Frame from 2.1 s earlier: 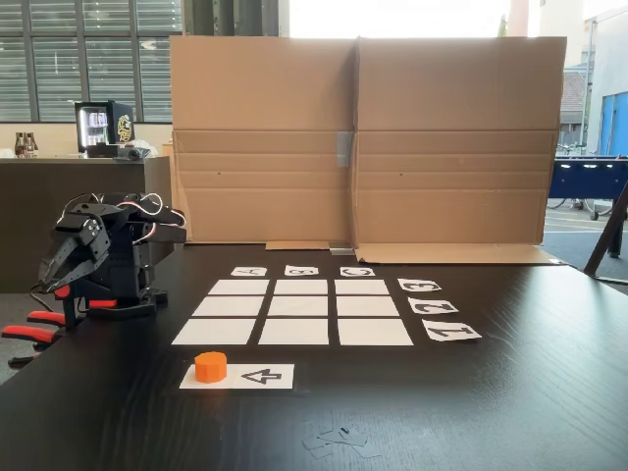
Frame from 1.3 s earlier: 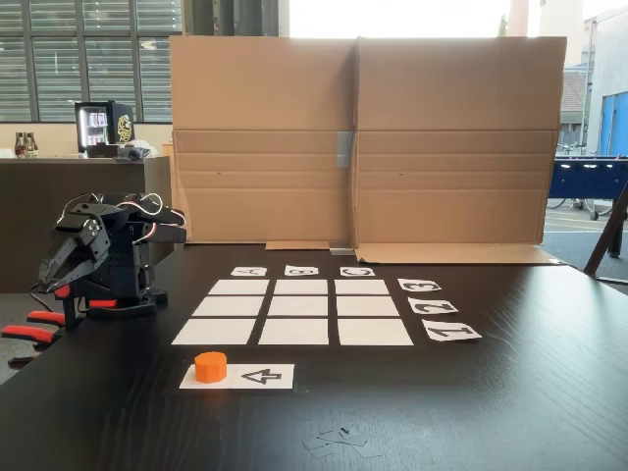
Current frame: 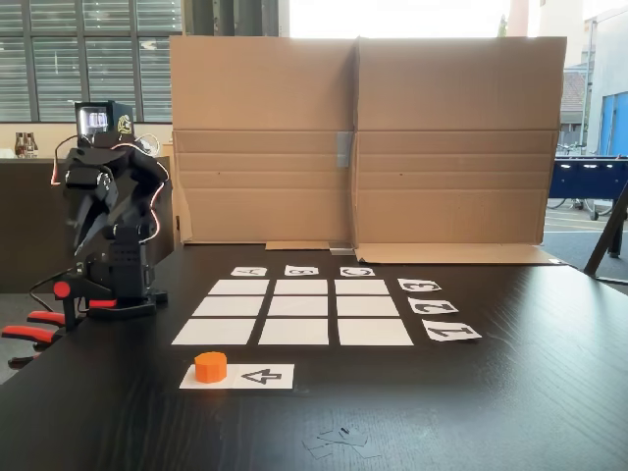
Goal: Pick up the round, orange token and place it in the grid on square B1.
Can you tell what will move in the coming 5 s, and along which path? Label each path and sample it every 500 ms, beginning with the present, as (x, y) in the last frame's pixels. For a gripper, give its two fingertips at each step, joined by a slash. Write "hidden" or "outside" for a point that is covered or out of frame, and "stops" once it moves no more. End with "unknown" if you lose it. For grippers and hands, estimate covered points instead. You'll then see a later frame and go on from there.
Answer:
black robot gripper: (77, 255)/(75, 253) (102, 266)/(101, 264) (147, 288)/(158, 258) (165, 306)/(185, 268) (169, 321)/(198, 286) (173, 333)/(222, 285) (180, 347)/(246, 294) (182, 358)/(258, 300) (191, 367)/(269, 310) (192, 368)/(251, 335) (193, 369)/(233, 359)

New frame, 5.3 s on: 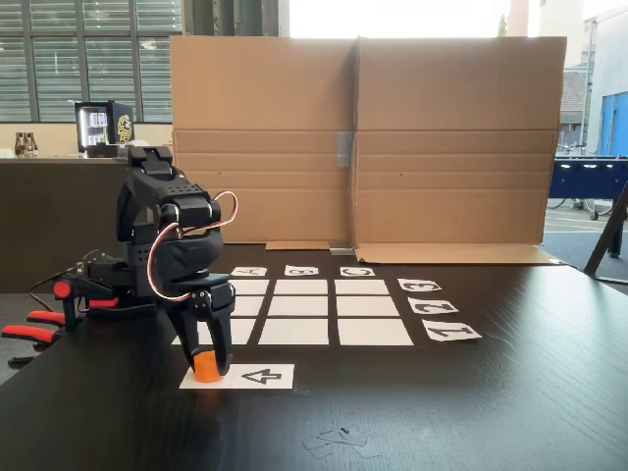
round orange token: (208, 366) (196, 324) (243, 249) (276, 237) (280, 265) (277, 296) (283, 313) (289, 319) (296, 324) stops
black robot gripper: (194, 370)/(223, 374) (184, 327)/(210, 329) (230, 259)/(258, 248) (265, 247)/(291, 235) (270, 274)/(295, 265) (267, 303)/(292, 300) (271, 319)/(297, 318) (278, 325)/(304, 323) (280, 327)/(326, 317) (272, 321)/(329, 285) (248, 281)/(267, 207)

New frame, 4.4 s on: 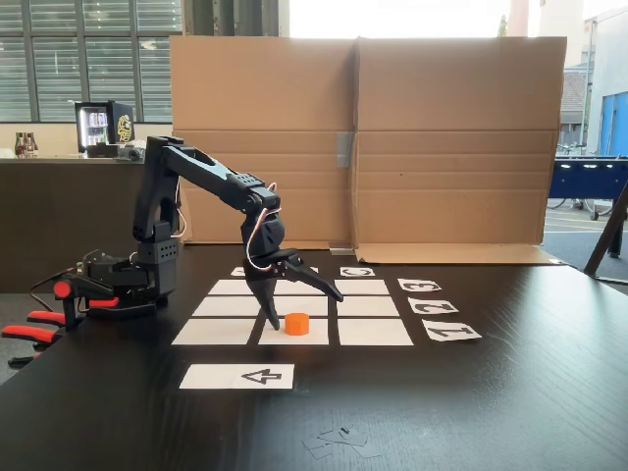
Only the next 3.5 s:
black robot gripper: (277, 329)/(341, 300) (253, 289)/(280, 222) (173, 273)/(180, 219) (56, 273)/(54, 264) (47, 284)/(44, 274) (42, 291)/(38, 281) (41, 291)/(37, 286) (41, 291)/(37, 287)

